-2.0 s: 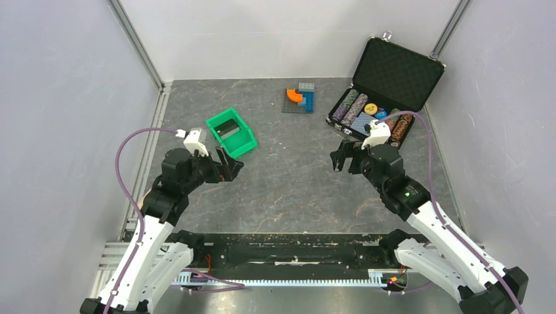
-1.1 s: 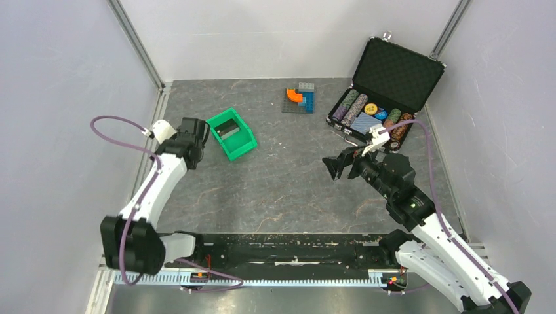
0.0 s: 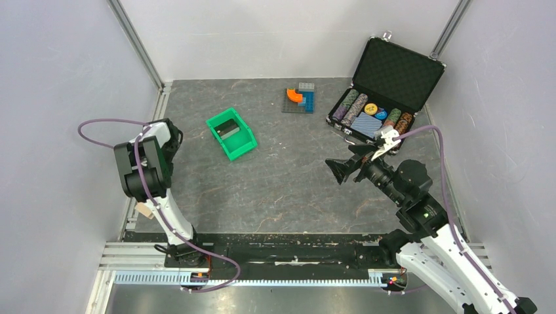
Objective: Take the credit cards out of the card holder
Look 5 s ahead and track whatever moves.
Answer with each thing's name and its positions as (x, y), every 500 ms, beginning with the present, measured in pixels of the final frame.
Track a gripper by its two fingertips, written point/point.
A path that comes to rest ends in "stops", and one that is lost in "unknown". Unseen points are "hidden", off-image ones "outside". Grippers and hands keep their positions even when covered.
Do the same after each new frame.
beige card holder: (148, 206) (148, 208) (153, 209) (176, 191) (218, 190) (258, 197) (273, 196) (287, 198) (295, 202) stops
robot's left gripper: (158, 194)/(160, 183) (153, 199)/(155, 189) (154, 194)/(154, 194) (176, 179)/(176, 179) (222, 181)/(222, 181) (266, 190)/(266, 190) (264, 184)/(264, 184) (283, 192)/(290, 192) (273, 181)/(286, 180) (273, 204)/(282, 203) (281, 204)/(286, 203)
robot's right gripper: (327, 158)/(348, 146) (327, 159)/(348, 146) (327, 158)/(349, 145) (328, 156)/(351, 144) (330, 158)/(353, 148) (328, 164)/(350, 154) (327, 164)/(348, 155) (328, 167)/(350, 158) (323, 178)/(336, 172) (306, 196)/(312, 192) (296, 203)/(302, 200)

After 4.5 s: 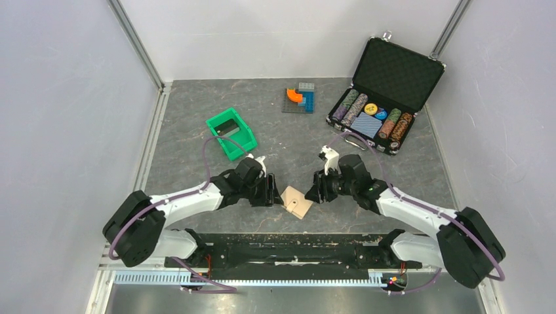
robot's left gripper: (273, 204)/(283, 202) (281, 204)/(286, 203) (282, 204)/(286, 203) (283, 204)/(286, 204) (284, 204)/(286, 204) (287, 204)/(289, 204) (281, 202)/(287, 201) (276, 193)/(286, 191) (281, 198)/(292, 197) (277, 201)/(288, 200) (277, 200)/(287, 199)
robot's right gripper: (306, 196)/(312, 192) (296, 203)/(302, 200) (293, 203)/(298, 200) (294, 203)/(297, 201) (294, 200)/(295, 200) (290, 201)/(290, 201) (290, 204)/(290, 204) (292, 210)/(296, 207) (296, 198)/(301, 194) (304, 194)/(308, 192) (301, 198)/(304, 196)

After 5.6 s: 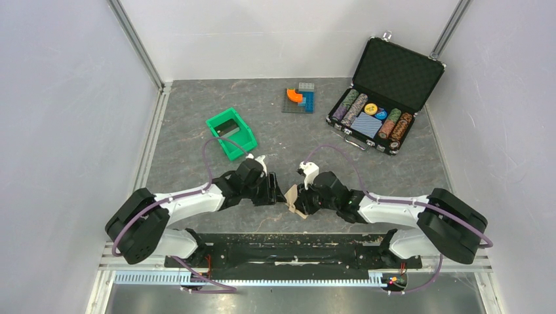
robot's left gripper: (276, 202)/(286, 200) (276, 205)/(285, 203) (281, 210)/(289, 207) (285, 212)/(291, 210) (288, 213)/(288, 213) stops
robot's right gripper: (293, 206)/(296, 204) (290, 213)/(293, 211) (292, 210)/(294, 208) (293, 211)/(295, 210) (296, 206)/(300, 203) (297, 200)/(311, 188) (306, 192)/(318, 184) (307, 197)/(318, 190) (294, 202)/(306, 191) (294, 203)/(306, 192) (301, 192)/(312, 184)

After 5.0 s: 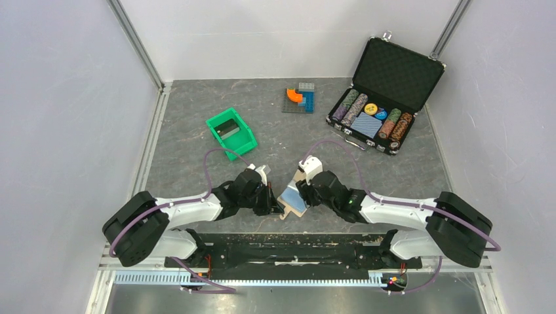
robot's right gripper: (301, 193)/(312, 185) (313, 188)/(323, 183) (304, 185)/(312, 180) (289, 204)/(295, 199) (293, 202)/(302, 195) (292, 204)/(303, 193) (292, 204)/(303, 192) (300, 190)/(309, 182) (292, 190)/(302, 181) (290, 203)/(299, 191) (291, 201)/(300, 189)

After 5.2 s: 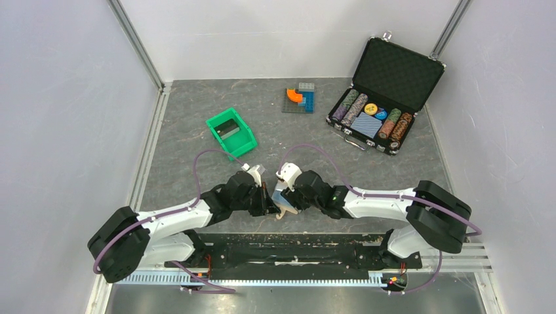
robot's left gripper: (280, 210)/(280, 210) (279, 211)/(279, 211) (275, 213)/(275, 213) (275, 208)/(275, 208) (275, 208)/(275, 208) (275, 208)/(275, 208) (275, 207)/(275, 207) (275, 207)/(275, 207) (271, 210)/(271, 210) (261, 201)/(261, 201) (260, 194)/(266, 193)
robot's right gripper: (292, 199)/(301, 187) (296, 191)/(306, 181) (307, 183)/(313, 178) (292, 189)/(299, 182) (284, 201)/(294, 186) (286, 196)/(294, 185) (287, 193)/(293, 184) (286, 189)/(293, 181) (289, 181)/(293, 176) (295, 181)/(295, 181) (304, 198)/(304, 198)

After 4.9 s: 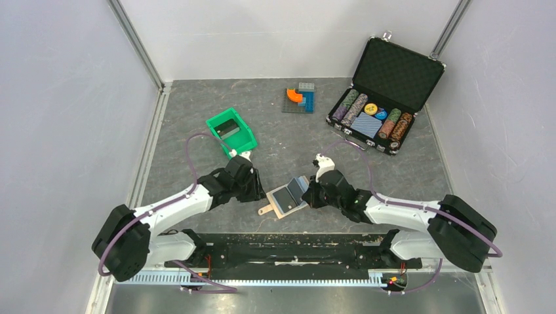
beige card holder: (289, 197) (292, 199) (294, 201) (293, 201) (292, 202) (292, 202) (292, 202) (292, 203) (292, 204) stops
black credit card: (295, 191) (299, 196) (301, 197) (301, 198) (301, 199) (300, 200) (300, 200) (299, 201) (299, 203) (298, 206) (296, 207)
robot's left gripper: (259, 196)/(265, 195) (275, 195)/(279, 194) (283, 197)/(287, 197) (283, 199)/(287, 199) (289, 201)/(292, 201) (289, 195)/(293, 195) (291, 198)/(294, 197) (293, 199)/(294, 199) (293, 199)/(293, 199) (291, 205)/(291, 205) (288, 204)/(288, 204)

